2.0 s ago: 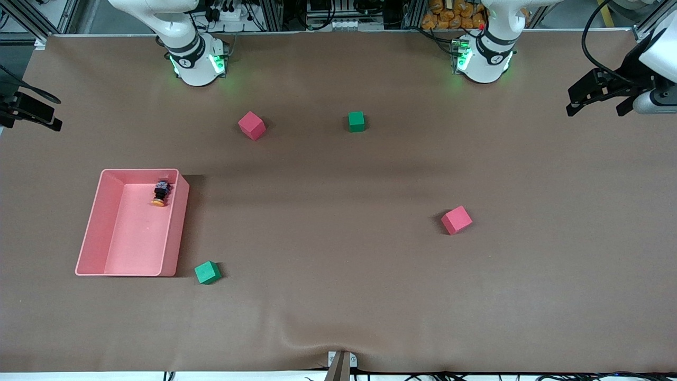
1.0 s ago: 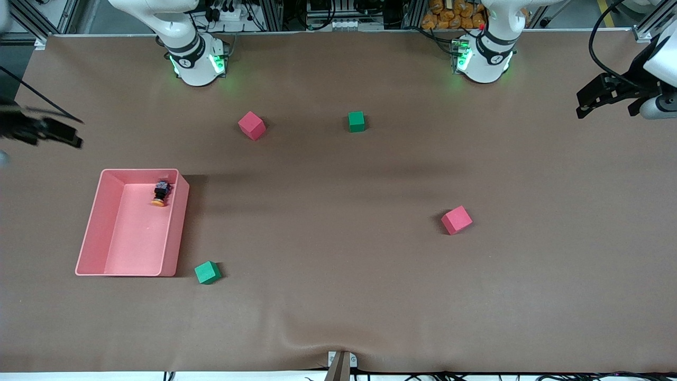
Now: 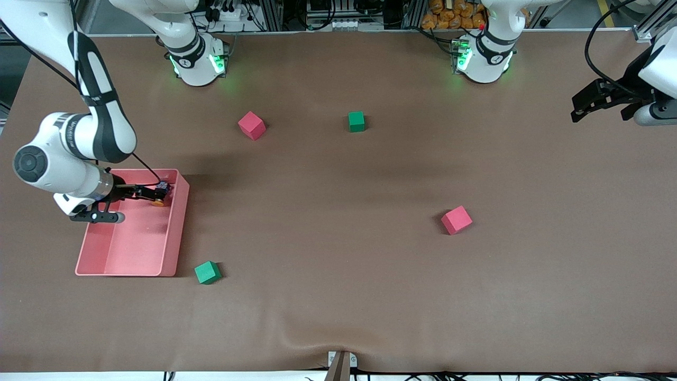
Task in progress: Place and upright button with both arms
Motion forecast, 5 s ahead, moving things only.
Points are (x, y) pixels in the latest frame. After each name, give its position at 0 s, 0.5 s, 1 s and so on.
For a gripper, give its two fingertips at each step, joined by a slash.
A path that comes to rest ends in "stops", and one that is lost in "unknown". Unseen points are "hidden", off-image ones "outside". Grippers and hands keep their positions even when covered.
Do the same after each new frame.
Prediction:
black button with orange cap: (161, 193) (160, 193) (160, 194) (157, 194) (154, 196) (139, 205) (119, 217) (128, 231) (223, 237) (288, 228) (345, 213)
robot's right gripper: (124, 197)/(152, 198) (134, 191)/(160, 191) (139, 193)/(164, 193) (142, 192)/(167, 192) (149, 193)/(161, 194) (139, 204)/(151, 204) (115, 219)/(129, 217) (107, 243)/(123, 234) (217, 246)/(230, 236) (299, 242)/(311, 235) (338, 214)/(350, 211)

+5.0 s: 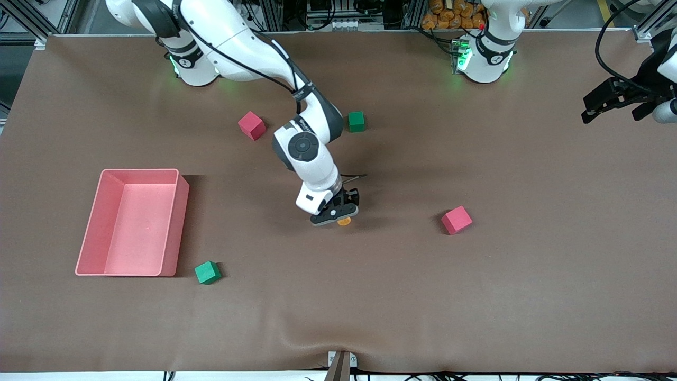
robot's left gripper: (586, 120)/(633, 116) (580, 115)/(627, 112) (580, 115)/(626, 112) (579, 115)/(626, 112) (574, 117)/(620, 115) (486, 146)/(526, 151) (398, 180)/(432, 186) (351, 189)/(381, 193) (339, 209)/(368, 212) (337, 213)/(361, 217) (340, 215)/(360, 218)
robot's right gripper: (337, 215)/(349, 211) (332, 216)/(354, 211) (287, 236)/(317, 232) (197, 223)/(231, 218) (102, 200)/(139, 193) (41, 161)/(79, 155) (27, 137)/(67, 131) (36, 126)/(75, 122) (27, 117)/(71, 114) (29, 110)/(72, 111) (26, 118)/(68, 120)

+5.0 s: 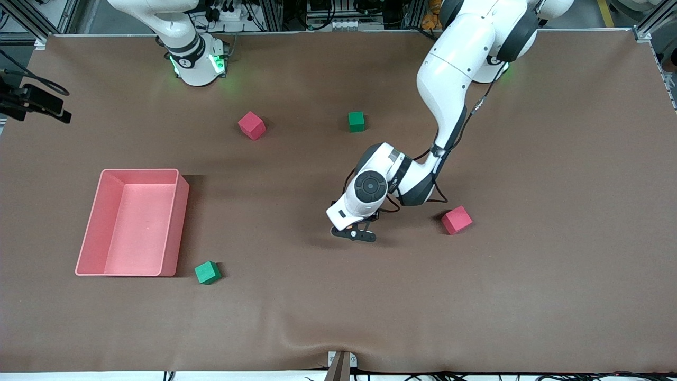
robot's left gripper: (340, 215)/(360, 218) (343, 216)/(355, 218) (334, 216)/(347, 217) (319, 209)/(333, 207) (313, 212)/(326, 209) (316, 218)/(329, 215) (326, 219)/(338, 216) (311, 208)/(336, 202) (284, 174)/(314, 165) (315, 154)/(352, 141) (395, 156)/(435, 141)
robot's right gripper: (26, 117)/(68, 119) (13, 127)/(58, 126) outside/(46, 122) (4, 119)/(47, 122) (5, 115)/(49, 118) (6, 113)/(50, 116) (6, 113)/(50, 116) (9, 114)/(53, 116) stops

